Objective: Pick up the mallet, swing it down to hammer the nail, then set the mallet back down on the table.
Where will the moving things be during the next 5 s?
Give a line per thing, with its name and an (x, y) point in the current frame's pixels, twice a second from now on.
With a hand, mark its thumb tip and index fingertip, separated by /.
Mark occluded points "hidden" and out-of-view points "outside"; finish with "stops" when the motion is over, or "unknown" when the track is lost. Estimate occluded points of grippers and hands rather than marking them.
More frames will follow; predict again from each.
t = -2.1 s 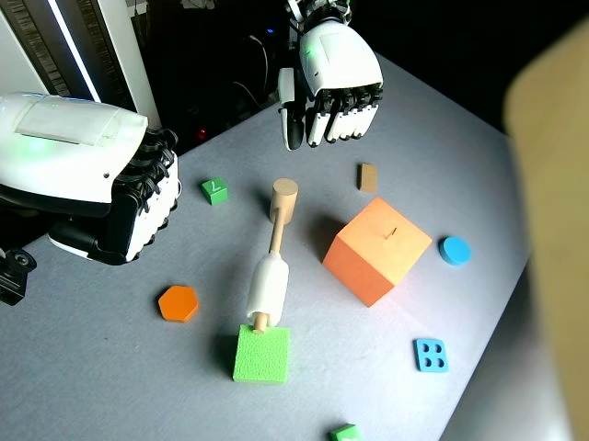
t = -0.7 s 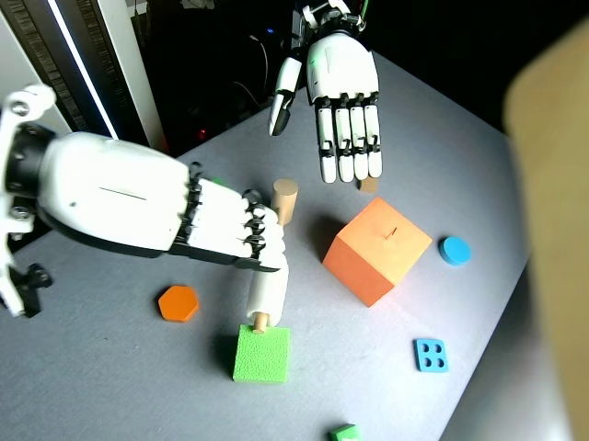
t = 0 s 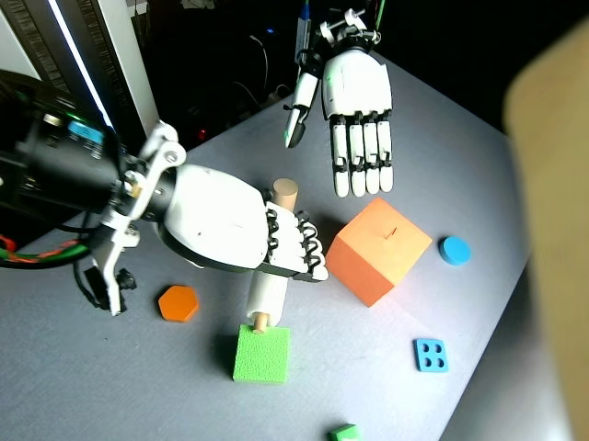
wooden mallet with white grip: (272, 259) (272, 259) (272, 259) (272, 259) (272, 257) (272, 258) (272, 258) (269, 257) (265, 257) (263, 253) (257, 251)
left robot hand: (230, 253)/(311, 238) (242, 261)/(317, 247) (253, 269)/(322, 257) (261, 276)/(326, 266) (257, 280)/(322, 273) (256, 281)/(321, 276) (256, 281)/(321, 277) (259, 278)/(293, 273) (258, 275)/(275, 269) (255, 270)/(270, 265) (248, 266)/(262, 263)
right robot hand: (290, 145)/(342, 194) (296, 151)/(350, 199) (303, 157)/(357, 204) (308, 162)/(363, 209) (308, 166)/(365, 212) (312, 168)/(368, 214) stops

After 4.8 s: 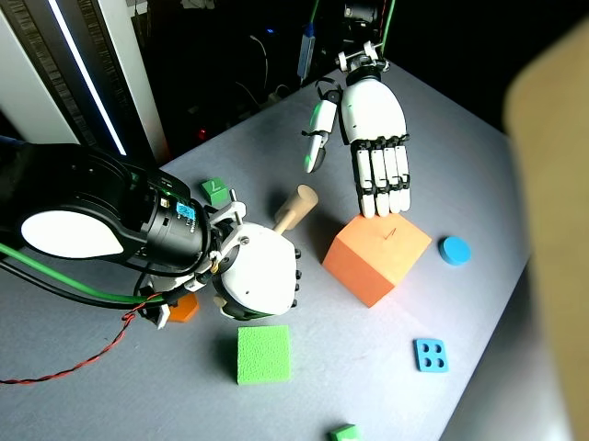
wooden mallet with white grip: (262, 251) (250, 252) (250, 262) (283, 270) (274, 274) (269, 277) (316, 235) (351, 245) (316, 260) stops
left robot hand: (254, 266)/(267, 263) (239, 265)/(254, 263) (237, 273)/(260, 276) (276, 277)/(305, 284) (265, 280)/(292, 287) (260, 282)/(289, 290) (302, 250)/(324, 258) (334, 257)/(358, 266) (300, 268)/(319, 276) stops

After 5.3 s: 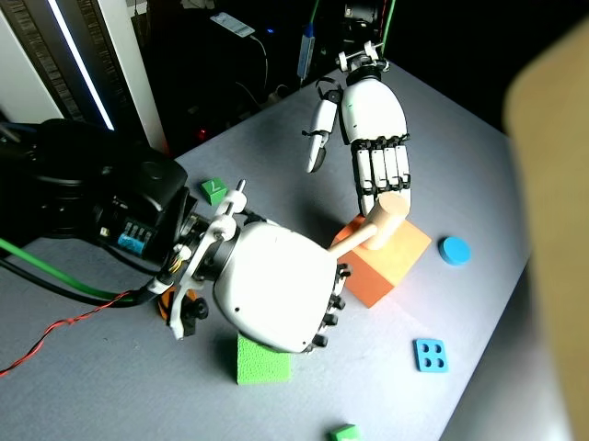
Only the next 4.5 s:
wooden mallet with white grip: (312, 263) (274, 245) (230, 230) (241, 237) (252, 244) (253, 252) (249, 259) stops
left robot hand: (297, 268)/(316, 277) (263, 253)/(285, 258) (230, 230)/(248, 232) (237, 235)/(263, 235) (243, 240)/(277, 239) (241, 241)/(283, 241) (234, 241)/(281, 242) (171, 258)/(232, 257) (129, 252)/(192, 257) (129, 245)/(190, 251)
right robot hand: (310, 171)/(369, 216) (310, 171)/(369, 216) (310, 171)/(369, 216) (309, 162)/(367, 210) (307, 153)/(365, 204) (299, 145)/(355, 199) (286, 140)/(338, 195) (282, 138)/(333, 195) (274, 136)/(323, 195) (265, 135)/(310, 195)

